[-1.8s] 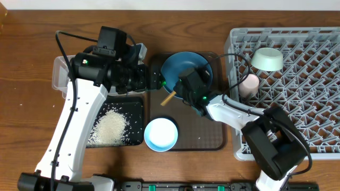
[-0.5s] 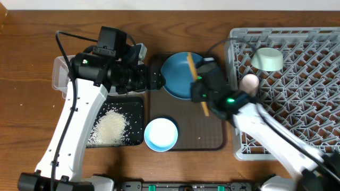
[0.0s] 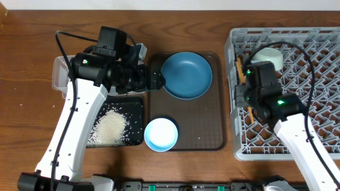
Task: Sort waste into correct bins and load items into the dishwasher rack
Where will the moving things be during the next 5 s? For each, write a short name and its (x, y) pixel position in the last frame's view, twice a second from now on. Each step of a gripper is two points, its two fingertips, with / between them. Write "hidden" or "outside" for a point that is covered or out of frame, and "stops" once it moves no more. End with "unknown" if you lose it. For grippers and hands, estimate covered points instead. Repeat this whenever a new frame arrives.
large dark blue plate: (186, 75) (186, 75) (186, 75) (186, 75) (186, 75) (186, 76) (186, 77) (196, 75) (230, 59) (257, 70) (266, 77)
right gripper: (242, 91)/(247, 90) (245, 91)/(250, 90) (240, 92)/(248, 90) (227, 85)/(237, 85) (198, 76)/(207, 77) (172, 89)/(177, 85) (165, 93)/(169, 88) (176, 89)/(180, 83) (216, 67)/(222, 64) (249, 67)/(255, 65) (261, 73)/(267, 71)

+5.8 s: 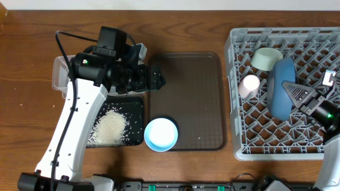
large dark blue plate: (280, 89) (292, 95) (299, 100) (298, 104) (297, 108) stops
right gripper: (282, 83)/(286, 81) (305, 89)/(307, 91) (305, 91)/(307, 97) (270, 90)/(275, 98) (235, 88)/(243, 98) (194, 105)/(206, 117) (156, 141)/(172, 152) (144, 158)/(161, 168) (144, 153)/(161, 164) (158, 141)/(171, 151) (166, 135)/(176, 145)

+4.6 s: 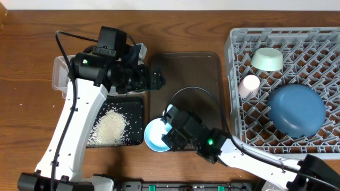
small light blue bowl: (161, 134) (161, 134) (170, 125) (217, 86) (277, 53) (296, 57) (315, 61) (321, 70) (317, 74) stops
right gripper: (162, 139)/(173, 149) (167, 134)/(177, 144) (175, 125)/(182, 129) (218, 91)/(225, 92) (274, 59)/(281, 59) (291, 59)/(299, 61) (308, 59)/(316, 63) (307, 57)/(319, 57) (298, 53)/(317, 49) (235, 65)/(243, 55) (214, 79)/(214, 63)

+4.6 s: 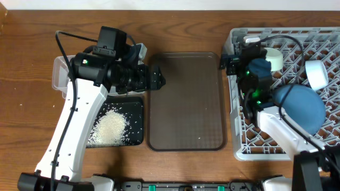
left gripper: (165, 82)/(159, 69) (165, 82)/(159, 69) (165, 82)/(159, 69) (165, 82)/(159, 69) (165, 82)/(159, 69) (165, 82)/(159, 69) (165, 82)/(159, 69) (165, 82)/(159, 69) (165, 82)/(159, 69) (165, 84)/(159, 70) (164, 102)/(159, 92)
right gripper: (220, 67)/(224, 56) (213, 82)/(212, 65) (216, 98)/(214, 83) (226, 104)/(231, 91) (257, 94)/(293, 93) (263, 102)/(296, 104) (255, 106)/(285, 109) stops

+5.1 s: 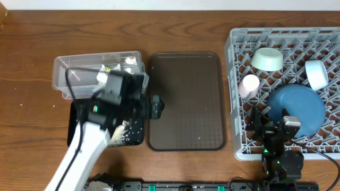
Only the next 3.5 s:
left gripper: (164, 106)/(158, 97) (161, 117)/(149, 110) (158, 118)/(138, 109) (146, 114)/(119, 108) (130, 109)/(98, 108) (126, 108)/(95, 109) stops

